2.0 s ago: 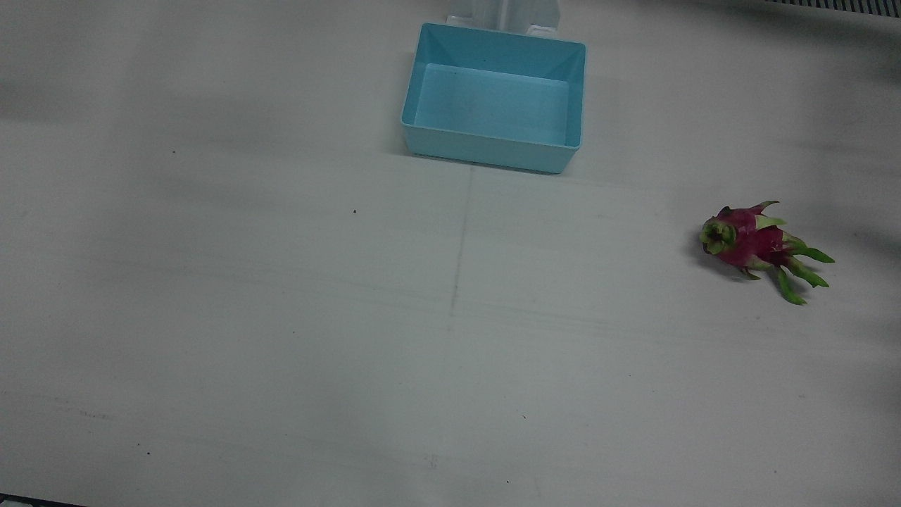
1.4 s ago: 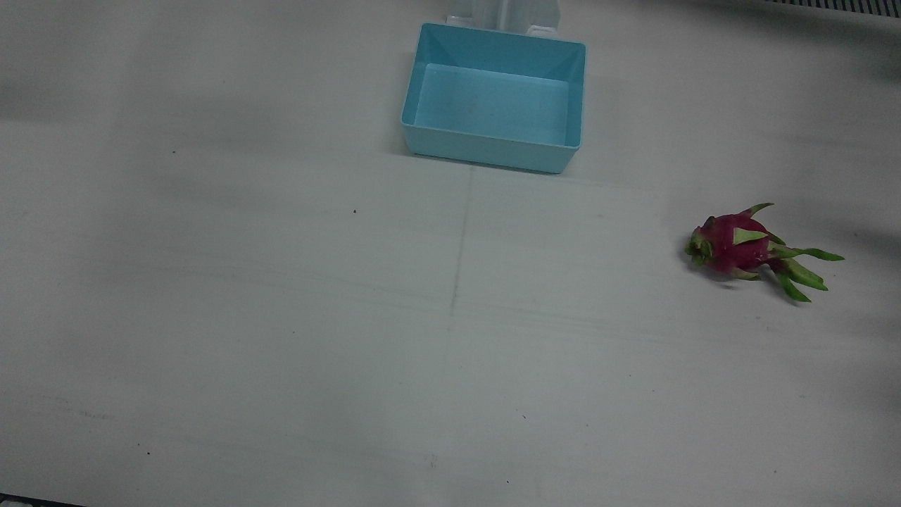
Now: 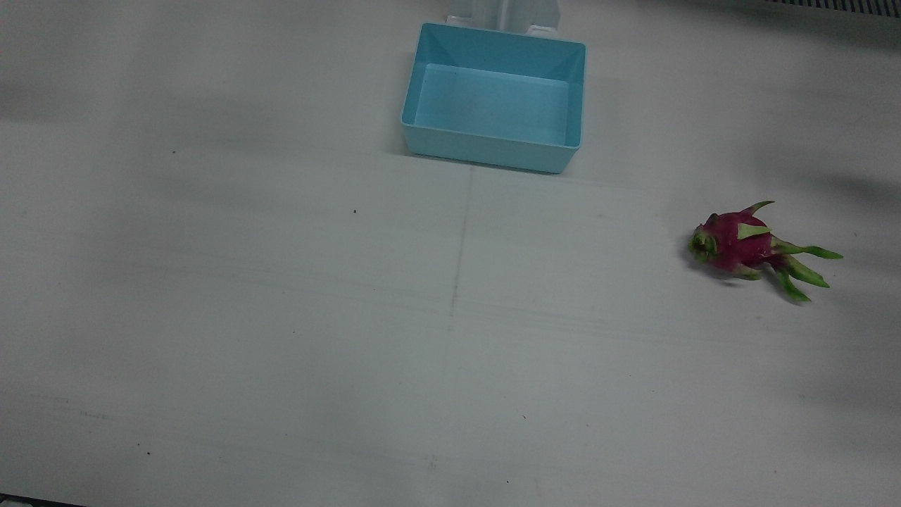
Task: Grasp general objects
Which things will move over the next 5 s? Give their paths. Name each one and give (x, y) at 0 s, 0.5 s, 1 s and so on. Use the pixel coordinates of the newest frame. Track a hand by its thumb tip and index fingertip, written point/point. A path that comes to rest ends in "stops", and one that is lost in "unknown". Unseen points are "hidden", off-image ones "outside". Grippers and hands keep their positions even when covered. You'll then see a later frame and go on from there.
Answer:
white five-fingered robot hand: outside outside outside outside outside outside (900, 210)/(864, 273) (858, 210)/(818, 276) (816, 212)/(774, 277) (789, 215)/(743, 277) (762, 219)/(712, 276)

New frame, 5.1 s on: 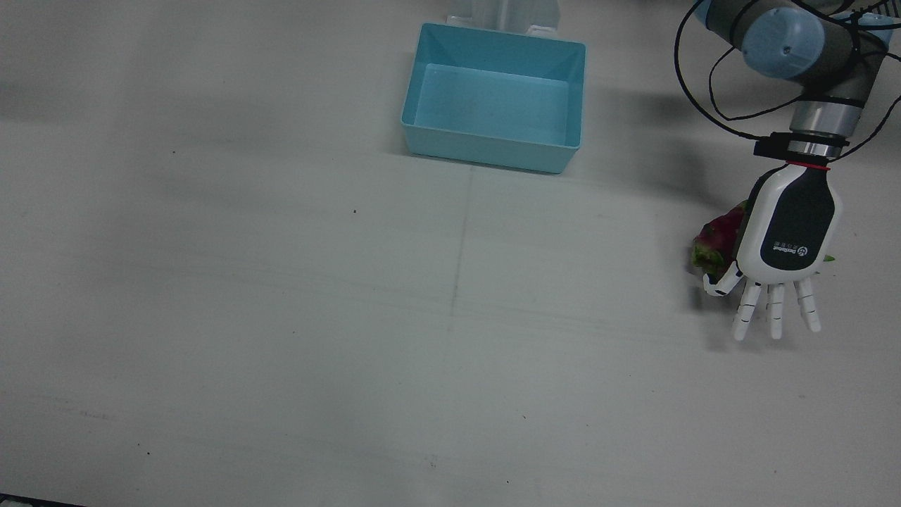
pink dragon fruit: (748, 245) (752, 238) (752, 234) (752, 231) (752, 228) (752, 224) (727, 209) (698, 191) (650, 150) (602, 108) (574, 71)
white five-fingered robot hand: (756, 220)/(705, 276) (746, 219)/(697, 271) (740, 224)/(698, 264) (734, 229)/(700, 256) (732, 228)/(703, 253) (731, 226)/(706, 250) (708, 210)/(683, 234) (682, 192)/(655, 214) (626, 135)/(590, 146) (569, 78)/(524, 78) (542, 44)/(497, 45)

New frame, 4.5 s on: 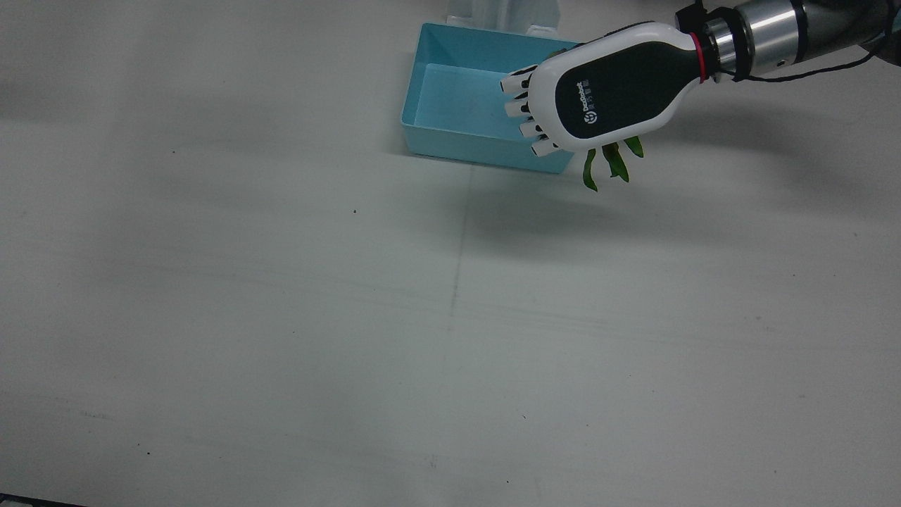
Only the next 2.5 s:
pink dragon fruit: (600, 106) (573, 69) (546, 33) (526, 55) (514, 86) (510, 96)
white five-fingered robot hand: (566, 75)/(521, 75) (540, 42)/(495, 43) (515, 10)/(470, 12) (509, 2)/(458, 1) (612, 96)/(557, 105) (738, 210)/(683, 235)

